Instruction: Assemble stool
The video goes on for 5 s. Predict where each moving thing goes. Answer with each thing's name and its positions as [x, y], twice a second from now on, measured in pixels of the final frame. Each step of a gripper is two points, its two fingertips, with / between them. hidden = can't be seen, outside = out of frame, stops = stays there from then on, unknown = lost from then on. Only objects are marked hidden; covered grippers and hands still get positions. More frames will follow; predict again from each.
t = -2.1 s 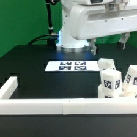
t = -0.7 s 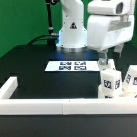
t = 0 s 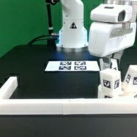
white stool leg: [109, 72] [110, 72] [113, 72] [115, 72] [116, 72] [118, 73] stops
white stool leg: [111, 83] [110, 83] [113, 83] [115, 84] stops
white stool leg: [133, 80] [132, 80] [134, 80] [136, 80] stops
round white stool seat: [120, 94] [119, 94] [121, 94] [123, 94] stops
gripper: [108, 69]/[114, 66] [107, 68]/[115, 66] [108, 68]/[121, 68] [109, 68]/[121, 69] [110, 68]/[119, 71] [115, 69]/[116, 71] [117, 68]/[115, 73] [118, 56]/[127, 60] [114, 57]/[132, 59] [114, 59]/outside [113, 62]/[135, 58]

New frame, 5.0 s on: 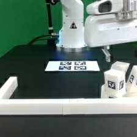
white stool leg: [119, 73] [119, 73] [119, 73] [120, 73] [119, 74] [119, 74] [120, 74] [121, 74] [127, 77] [129, 78] [129, 78]
white stool leg: [115, 84] [115, 84] [115, 84] [114, 83] [113, 83] [111, 82] [108, 80] [104, 78] [108, 74] [109, 74] [109, 74]
white stool leg: [136, 80] [136, 80] [136, 80] [136, 80] [135, 81] [134, 81] [131, 83] [128, 84] [115, 83] [117, 84] [116, 84]
gripper: [113, 62]/[135, 58] [113, 63]/[129, 58] [111, 69]/[125, 64] [113, 70]/[124, 66] [112, 69]/[123, 67] [109, 69]/[122, 69] [115, 67]/[126, 69] [120, 67]/[126, 70] [130, 67]/[127, 70] [130, 65]/[127, 71] [131, 59]/outside

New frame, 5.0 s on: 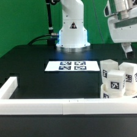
white stool leg: [129, 78] [129, 78] [129, 78] [129, 78] [129, 78] [129, 78] [130, 78] [131, 78] [134, 79] [134, 80] [135, 81]
white stool leg: [109, 74] [109, 74] [109, 74] [109, 74] [109, 74] [109, 74] [109, 74] [109, 74] [112, 74] [115, 74] [117, 74]
white stool leg: [116, 84] [116, 84] [116, 84] [116, 84] [116, 84] [116, 84] [116, 84] [116, 84] [115, 85] [111, 83] [110, 83]
gripper: [131, 59]/outside [126, 60]/outside [123, 61]/outside [125, 61]/outside [124, 65]/outside [128, 69]/outside [128, 71]/outside [129, 70]/outside [128, 71]/outside [127, 71]/outside [128, 71]/outside

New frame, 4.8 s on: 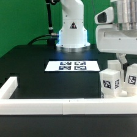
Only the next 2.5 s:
white stool leg: [134, 80] [135, 82] [135, 83] [134, 83] [133, 84] [132, 84]
white stool leg: [115, 74] [121, 76] [120, 76] [121, 75] [122, 76] [123, 76]
white stool leg: [110, 83] [108, 82] [108, 82] [108, 82] [107, 81] [106, 81]
gripper: [128, 71]/outside [133, 72]/[136, 75] [136, 72]/[134, 75] outside/[131, 76] outside/[128, 76] outside/[129, 70]

